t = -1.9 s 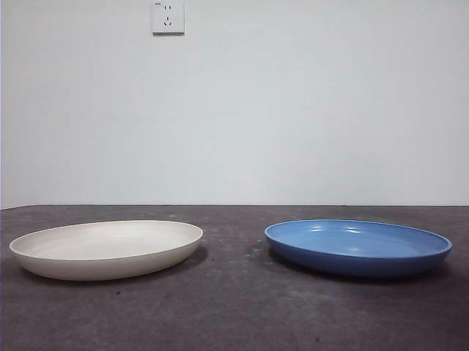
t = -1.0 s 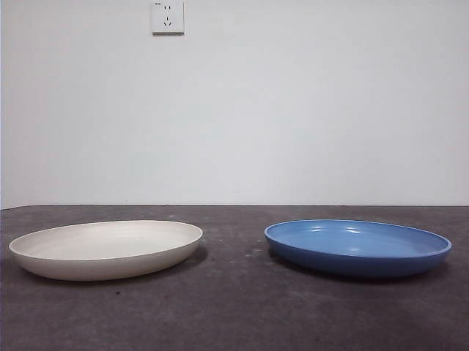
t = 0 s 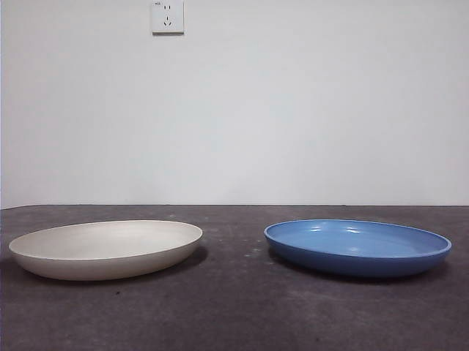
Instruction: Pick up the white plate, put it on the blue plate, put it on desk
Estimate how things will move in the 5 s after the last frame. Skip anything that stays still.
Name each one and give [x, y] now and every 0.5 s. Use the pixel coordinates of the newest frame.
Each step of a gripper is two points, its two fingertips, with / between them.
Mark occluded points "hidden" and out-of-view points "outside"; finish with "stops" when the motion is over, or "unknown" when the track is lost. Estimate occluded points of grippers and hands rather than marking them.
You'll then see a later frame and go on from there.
white plate: [106, 250] [106, 250] [106, 250] [106, 250] [106, 250] [106, 250] [106, 250] [105, 250] [104, 250] [101, 239] [175, 138]
left gripper: outside outside outside [26, 49]/[0, 66] [51, 132]/[0, 148] [66, 205]/[2, 218] [62, 234]/[5, 243] [43, 243]/[11, 246] [32, 252]/[12, 249] [35, 223]/[13, 219] [106, 135]/[93, 134]

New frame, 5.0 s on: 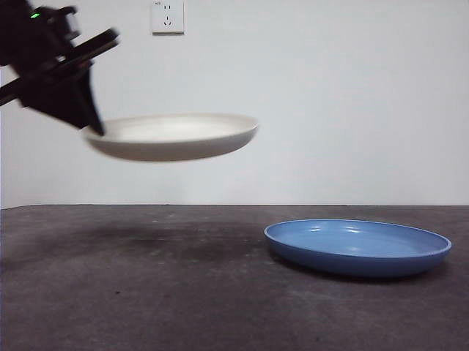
white plate: [171, 137] [267, 144] [335, 175] [350, 224] [355, 234] stops
left gripper: [103, 135]/[89, 133] [193, 144]/[183, 144] [256, 171]/[248, 171] [269, 212]/[261, 211] [289, 205]/[263, 210] [271, 93]/[234, 111] outside outside outside outside outside
right gripper: outside outside outside outside outside outside outside outside outside [420, 152]/[468, 166] [409, 204]/[456, 215]

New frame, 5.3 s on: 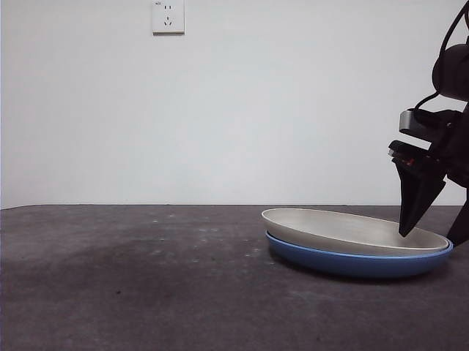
white plate: [355, 238] [355, 238] [354, 234] [346, 206] [303, 170] [257, 186] [246, 219] [246, 231] [247, 235] stops
blue plate: [359, 249] [359, 249] [359, 246] [351, 218] [306, 181] [260, 199] [250, 234] [249, 243] stops
right gripper: [402, 236]/[448, 245] [427, 245]/[445, 243] [427, 234]/[441, 232] [417, 189]/[430, 187] [374, 162]/[387, 161] [331, 182]/[342, 182] [320, 214]/[331, 214] [314, 221]/[332, 226] [309, 194]/[341, 208] [326, 114]/[366, 134] [345, 53]/[386, 78]

